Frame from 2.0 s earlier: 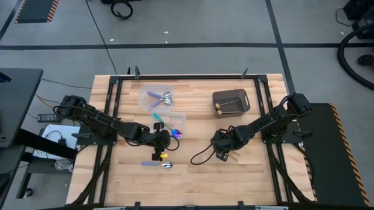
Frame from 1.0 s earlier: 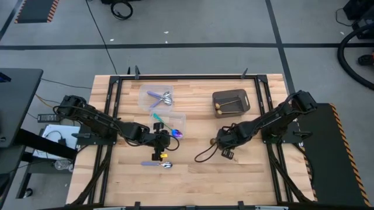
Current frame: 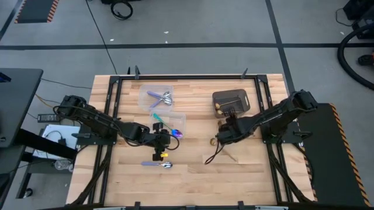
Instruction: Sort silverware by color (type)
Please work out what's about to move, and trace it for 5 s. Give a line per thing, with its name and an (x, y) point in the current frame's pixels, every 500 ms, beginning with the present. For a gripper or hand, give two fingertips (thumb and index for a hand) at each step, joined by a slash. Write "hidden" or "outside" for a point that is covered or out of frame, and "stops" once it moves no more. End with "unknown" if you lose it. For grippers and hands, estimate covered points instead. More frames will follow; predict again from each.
gold spoon: (233, 122) (232, 104) hidden hidden hidden hidden hidden hidden (225, 104) stops
robot's left gripper: (169, 141)/(169, 146) (168, 142)/(168, 147) (168, 142)/(169, 147) (168, 142)/(168, 148) (166, 148)/(167, 153) (163, 152)/(163, 157) (159, 156)/(160, 162) (159, 158)/(160, 163) (160, 159)/(160, 164) (159, 162)/(159, 167) (158, 164)/(158, 164)
robot's right gripper: (230, 119)/(230, 119) (233, 104)/(233, 104) (230, 99)/(230, 99) (224, 106)/(224, 106) (223, 108)/(223, 107) (225, 109)/(223, 106) (224, 105)/(223, 101) (216, 108)/(218, 105) (211, 122)/(213, 119) (199, 132)/(201, 129) (194, 138)/(196, 135)

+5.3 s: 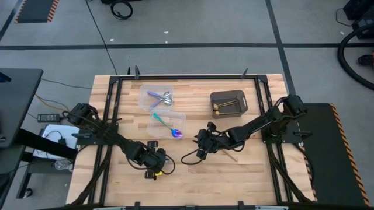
silver spoon with lavender handle: (158, 164) hidden hidden hidden hidden hidden hidden (156, 99) stops
robot's left gripper: (158, 162)/(158, 162) (159, 158)/(159, 159) (161, 158)/(161, 158) (163, 156)/(163, 156) (164, 140)/(164, 140) (163, 116)/(163, 116) (161, 94)/(161, 94) (157, 93)/(157, 93) (155, 95)/(155, 96) (157, 93)/(158, 95) (161, 91)/(162, 95)
robot's right gripper: (193, 140)/(194, 137) (194, 143)/(195, 140) (194, 144)/(195, 141) (194, 145)/(195, 141) (194, 146)/(195, 142) (193, 148)/(194, 145) (194, 152)/(196, 148) (195, 152)/(196, 149) (195, 152)/(196, 148) (194, 148)/(195, 145) (195, 147)/(196, 144)

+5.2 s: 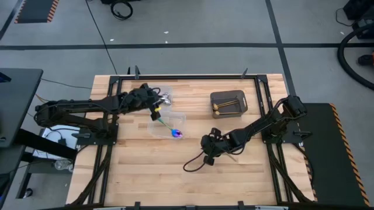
gold spoon: (223, 149) (223, 149) (223, 149) (223, 149) (223, 149) (224, 148) (224, 147) (226, 143) (230, 132) (230, 121) (228, 111)
robot's left gripper: (163, 96)/(164, 100) (167, 115)/(168, 120) (165, 126)/(166, 130) (165, 129)/(166, 133) (168, 128)/(169, 132) (171, 131)/(172, 136) (176, 124)/(176, 129) (176, 124)/(176, 129) (176, 125)/(176, 131) (178, 132)/(178, 136) (177, 136)/(178, 141)
robot's right gripper: (200, 149)/(201, 145) (210, 146)/(211, 144) (216, 145)/(218, 141) (220, 146)/(222, 143) (220, 147)/(221, 144) (222, 148)/(223, 146) (222, 148)/(223, 148) (222, 147)/(222, 147) (226, 138)/(226, 138) (228, 121)/(228, 121) (226, 106)/(226, 106)

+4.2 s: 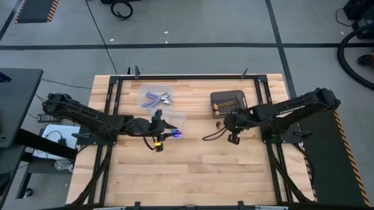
gold spoon: (231, 127) (229, 117) (228, 107) (226, 106) hidden hidden (226, 107) stops
robot's left gripper: (177, 128)/(177, 133) (178, 134)/(178, 139) (177, 137)/(177, 142) (177, 137)/(177, 142) (177, 137)/(177, 142) (176, 138)/(176, 143) (172, 134)/(173, 139) (169, 131)/(170, 136) (155, 121)/(155, 126) (147, 116)/(148, 120) (140, 112)/(141, 116)
robot's right gripper: (227, 129)/(227, 129) (228, 115)/(228, 115) (227, 104)/(227, 104) (226, 104)/(226, 104) (224, 108)/(224, 106) (222, 105)/(223, 102) (222, 101)/(224, 98) (224, 102)/(226, 99) (224, 102)/(225, 98) (227, 103)/(227, 99) (236, 103)/(236, 100)

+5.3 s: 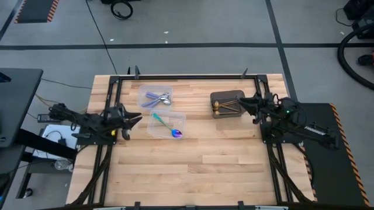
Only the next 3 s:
human hand: outside outside outside (1, 183)/(8, 179) (1, 177)/(7, 174) stops
robot's left gripper: (141, 113)/(142, 117) (143, 126)/(143, 128) stops

